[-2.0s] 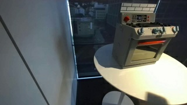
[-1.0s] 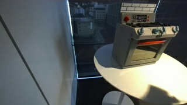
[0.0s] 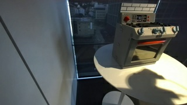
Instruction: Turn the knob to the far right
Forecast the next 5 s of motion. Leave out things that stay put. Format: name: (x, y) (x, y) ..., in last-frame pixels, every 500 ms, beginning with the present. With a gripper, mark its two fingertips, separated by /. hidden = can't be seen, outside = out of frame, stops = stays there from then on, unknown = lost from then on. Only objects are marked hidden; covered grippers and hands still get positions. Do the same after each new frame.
black robot gripper: outside outside outside outside (178, 25)/(186, 30) (176, 24)/(186, 29) (174, 24)/(186, 29) (171, 24)/(183, 29) (170, 24)/(181, 29) (170, 25)/(178, 30) (170, 26)/(176, 30)

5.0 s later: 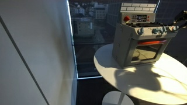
black robot gripper: (170, 26)/(176, 30) (172, 26)/(176, 30) (173, 27)/(176, 30) (173, 28)/(176, 30) (174, 29)/(176, 30) (174, 29)/(176, 30) (174, 29)/(176, 30) (174, 29)/(175, 30) (174, 29)/(176, 30) outside outside

